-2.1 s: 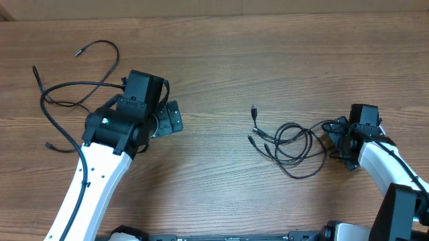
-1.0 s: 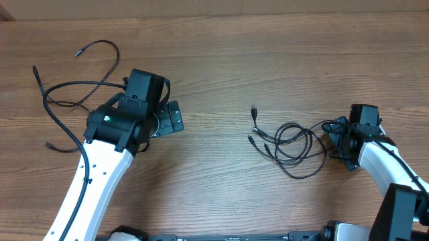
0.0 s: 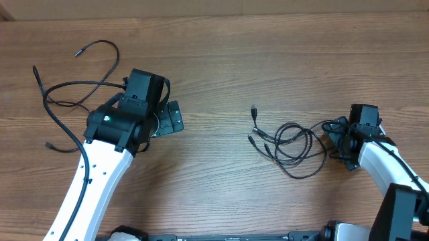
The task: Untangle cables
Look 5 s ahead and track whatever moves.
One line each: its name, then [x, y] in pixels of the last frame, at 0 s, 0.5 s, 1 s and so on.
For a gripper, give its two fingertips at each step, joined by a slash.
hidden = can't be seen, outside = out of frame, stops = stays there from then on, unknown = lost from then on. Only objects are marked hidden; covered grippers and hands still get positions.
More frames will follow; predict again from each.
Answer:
robot's left gripper: [138, 126]/[174, 117] [138, 126]/[174, 117] [138, 126]/[174, 117] [138, 125]/[174, 116] [156, 112]/[189, 99] [164, 112]/[187, 100] [179, 108]/[190, 102] [219, 97]/[250, 86] [215, 103]/[245, 93] [208, 102]/[240, 96] [200, 95]/[233, 88]

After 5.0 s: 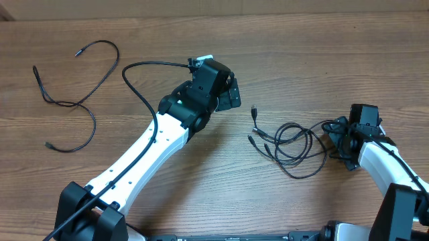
black USB cable: [286, 143] [286, 141] [282, 136] [277, 131] [269, 117] [264, 112] [292, 110] [349, 102] [322, 100] [302, 107] [288, 112]
short black cable: [300, 149] [302, 144] [299, 136] [296, 128] [288, 106] [285, 99] [337, 57] [382, 72] [344, 71] [328, 77] [313, 86]
robot's left gripper: [200, 95]/[233, 88] [197, 99]/[230, 94] [197, 101]/[230, 96] [200, 97]/[233, 92] [225, 91]/[257, 93] [255, 106]/[280, 112] [257, 123]/[273, 124] [257, 121]/[270, 121] [260, 102]/[275, 105] [281, 115]/[281, 115] [258, 99]/[261, 101]
robot's right gripper: [332, 130]/[349, 156] [338, 107]/[353, 133] [324, 99]/[337, 123] [299, 105]/[299, 105] [292, 72]/[292, 72] [290, 73]/[290, 73] [382, 16]/[382, 16] [405, 16]/[405, 16] [313, 24]/[313, 24] [309, 31]/[309, 31] [345, 67]/[359, 78]

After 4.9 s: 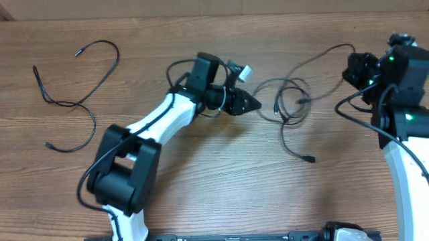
black USB cable: [286, 112] [293, 114] [293, 114] [289, 110] [267, 88] [252, 78] [249, 81] [251, 79] [256, 81] [254, 69] [176, 46]
short black cable: [315, 82] [304, 100] [297, 102] [288, 99] [269, 77] [259, 68] [261, 73] [264, 71] [267, 72] [292, 72] [348, 79]
robot's left gripper: [260, 104]/[261, 105] [252, 102]/[261, 104] [212, 93]/[235, 88] [210, 98]/[233, 91] [212, 94]/[232, 92] [239, 94]/[260, 96] [193, 105]/[216, 87] [209, 88]/[231, 74] [251, 87]/[265, 78] [206, 78]/[206, 78] [117, 36]/[117, 36]
robot's right gripper: [351, 61]/[354, 64] [306, 82]/[332, 98] [261, 87]/[283, 89] [254, 94]/[255, 94] [249, 49]/[249, 49] [246, 58]/[246, 58] [252, 54]/[252, 54] [267, 47]/[267, 47] [266, 48]/[267, 48] [343, 58]/[343, 58] [413, 89]/[413, 89]

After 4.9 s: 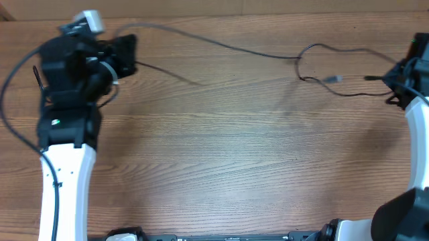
black USB cable: [198, 48] [87, 37] [131, 44] [145, 67] [160, 66] [163, 66] [153, 74] [141, 86] [137, 87] stops
short black cable: [345, 70] [361, 112] [357, 112] [353, 114] [350, 114] stops
robot's left gripper: [132, 38]/[132, 38] [108, 10]/[108, 10] outside outside [151, 10]/[151, 10] [120, 56]/[152, 50] [116, 92]/[141, 73] [127, 90]/[153, 74] [90, 105]/[106, 79] [87, 118]/[98, 94] [85, 104]/[86, 102]
robot's right gripper: [409, 84]/[409, 84] [397, 95]/[397, 96] [354, 81]/[370, 97] [341, 79]/[362, 96] [319, 84]/[344, 101] [317, 85]/[343, 102] [314, 95]/[340, 112] [312, 100]/[338, 117] [312, 102]/[337, 119] stops

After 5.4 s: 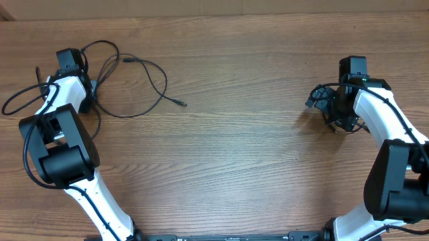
long black cable: [80, 94] [66, 69] [45, 48] [39, 50] [32, 52] [30, 54] [33, 56] [37, 58] stops
black USB cable: [135, 86] [135, 86] [135, 86] [135, 86] [135, 86] [135, 86] [135, 86] [135, 86] [135, 86] [134, 86] [126, 80]
robot's left gripper: [81, 103]/[82, 98] [41, 47]/[41, 47] [22, 35]/[22, 35] outside [3, 23]/[3, 23] [37, 61]/[59, 43] [32, 48]/[58, 25] [121, 69]/[148, 52] [151, 89]/[178, 79] [157, 101]/[172, 95] [159, 96]/[159, 96]

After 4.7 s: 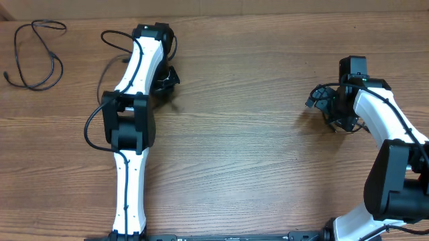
black USB cable: [134, 86] [120, 76] [111, 70] [104, 66] [95, 64] [91, 64] [97, 58] [106, 54] stops
short black cable: [347, 114] [347, 114] [347, 114] [347, 114] [347, 114] [347, 114] [347, 114] [347, 114] [347, 114] [346, 116] [343, 124]
robot's left gripper: [162, 99]/[165, 97] [145, 80]/[145, 80] [119, 55]/[119, 55] [127, 48]/[138, 51] [99, 62]/[118, 57] [113, 69]/[114, 68] [125, 61]/[125, 61] [123, 65]/[139, 63] [123, 44]/[152, 37] [170, 40]/[198, 37] [182, 57]/[210, 50]
robot's right gripper: [311, 105]/[338, 121] [311, 105]/[338, 121] [311, 105]/[338, 121] [311, 105]/[338, 121] [311, 105]/[338, 121] [311, 105]/[338, 121] [311, 105]/[338, 121] [311, 105]/[338, 121] [311, 105]/[338, 122] [314, 100]/[341, 116] [306, 118]/[335, 133]

